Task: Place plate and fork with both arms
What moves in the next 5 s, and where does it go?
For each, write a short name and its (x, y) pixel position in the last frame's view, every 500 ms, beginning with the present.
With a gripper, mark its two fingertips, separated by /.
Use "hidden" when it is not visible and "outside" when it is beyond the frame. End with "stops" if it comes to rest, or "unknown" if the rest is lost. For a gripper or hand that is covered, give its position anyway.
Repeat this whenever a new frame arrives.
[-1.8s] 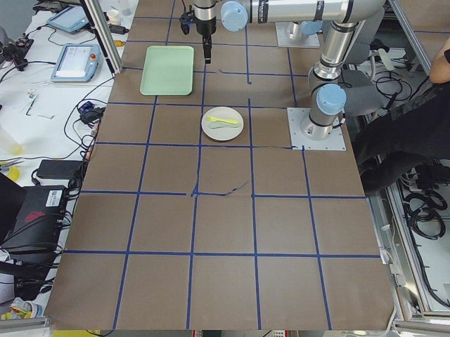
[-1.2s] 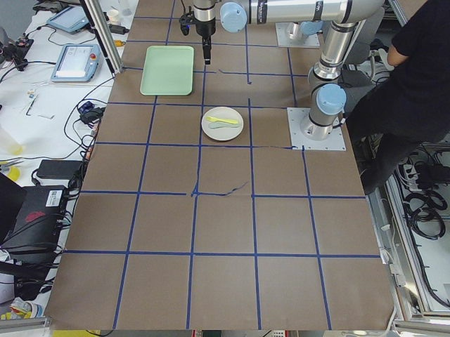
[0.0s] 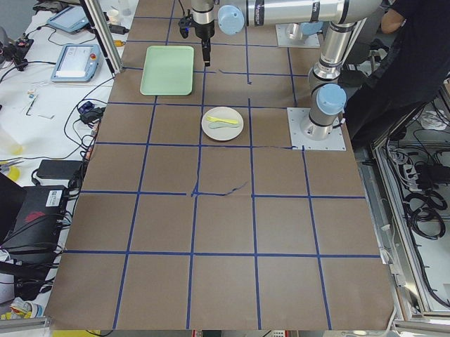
white round plate: (222, 124) (222, 124) (222, 124) (222, 124) (222, 124) (221, 122) (218, 119) (204, 106) (188, 87) (172, 69) (167, 63)
yellow plastic fork: (223, 120) (223, 120) (223, 120) (223, 120) (223, 120) (221, 119) (219, 117) (207, 106) hidden hidden hidden
pale green spoon: (224, 126) (224, 126) (224, 126) (224, 126) (224, 126) (222, 124) (219, 122) (208, 111) hidden hidden hidden
robot's left gripper: (208, 67)/(207, 53) (208, 68)/(207, 55) (207, 102)/(207, 87) (217, 137)/(216, 120) (224, 145)/(224, 130) (225, 145)/(225, 136) (221, 139)/(221, 139) (205, 121)/(205, 120) (180, 90)/(180, 89) (169, 79)/(169, 78) (168, 78)/(168, 77)

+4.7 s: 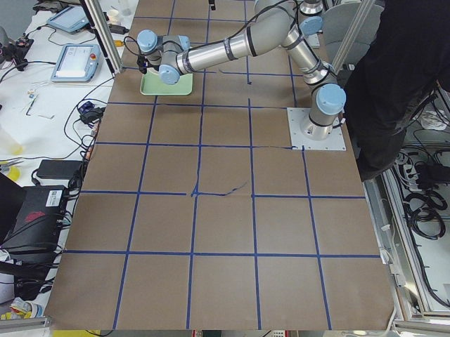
robot's left gripper: (167, 78)/(167, 78) (169, 78)/(169, 77) (170, 78)/(169, 75) (171, 80)/(170, 66) (184, 77)/(185, 64) (198, 74)/(198, 60) (200, 74)/(200, 61) stops
robot's right gripper: (213, 12)/(213, 2) (212, 13)/(213, 3) (210, 14)/(211, 4) (191, 18)/(193, 8) (169, 34)/(171, 27) (166, 55)/(167, 50) (168, 64)/(169, 59) stops

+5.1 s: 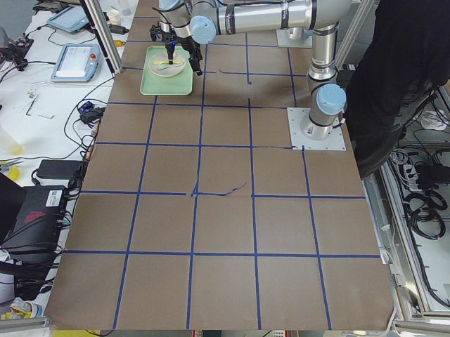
yellow plastic fork: (167, 62) (167, 62) (165, 57) (165, 50) (167, 47) (170, 50) stops
robot's left gripper: (200, 76)/(201, 62) (200, 76)/(201, 62) (201, 76)/(201, 62) (201, 76)/(201, 62) (201, 76)/(201, 62) (201, 76)/(201, 62) (198, 73)/(198, 59) (198, 67)/(196, 54) (197, 67)/(197, 53) (200, 64)/(199, 51) (201, 64)/(200, 50)
robot's right gripper: (170, 66)/(170, 62) (171, 65)/(171, 63) (169, 62)/(170, 60) (166, 50)/(166, 49) (172, 50)/(172, 49) (174, 52)/(175, 47) (181, 32)/(182, 23) (199, 7)/outside (210, 3)/outside stops

